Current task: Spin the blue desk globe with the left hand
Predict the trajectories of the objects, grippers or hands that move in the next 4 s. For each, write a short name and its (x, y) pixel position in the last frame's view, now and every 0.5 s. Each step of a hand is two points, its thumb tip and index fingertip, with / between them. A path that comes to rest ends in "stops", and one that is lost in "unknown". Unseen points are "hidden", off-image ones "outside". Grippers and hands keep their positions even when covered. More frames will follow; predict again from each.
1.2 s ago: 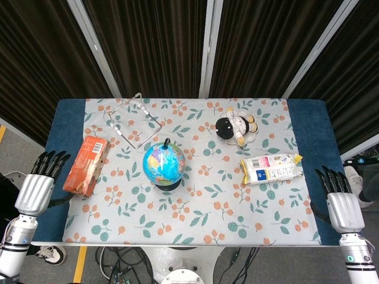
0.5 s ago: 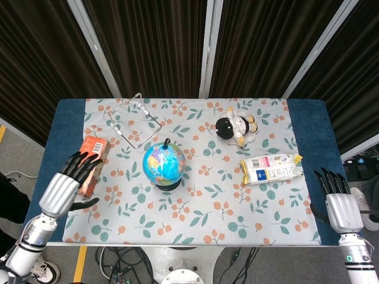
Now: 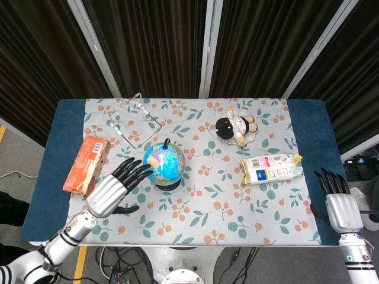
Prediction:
left hand: (139, 207)/(153, 172) (146, 207)/(161, 173) (142, 204)/(155, 169) (135, 200)/(145, 164) (132, 200)/(142, 163) (147, 207)/(162, 172) (140, 205)/(152, 169) (113, 199)/(118, 161) (87, 193)/(84, 154)

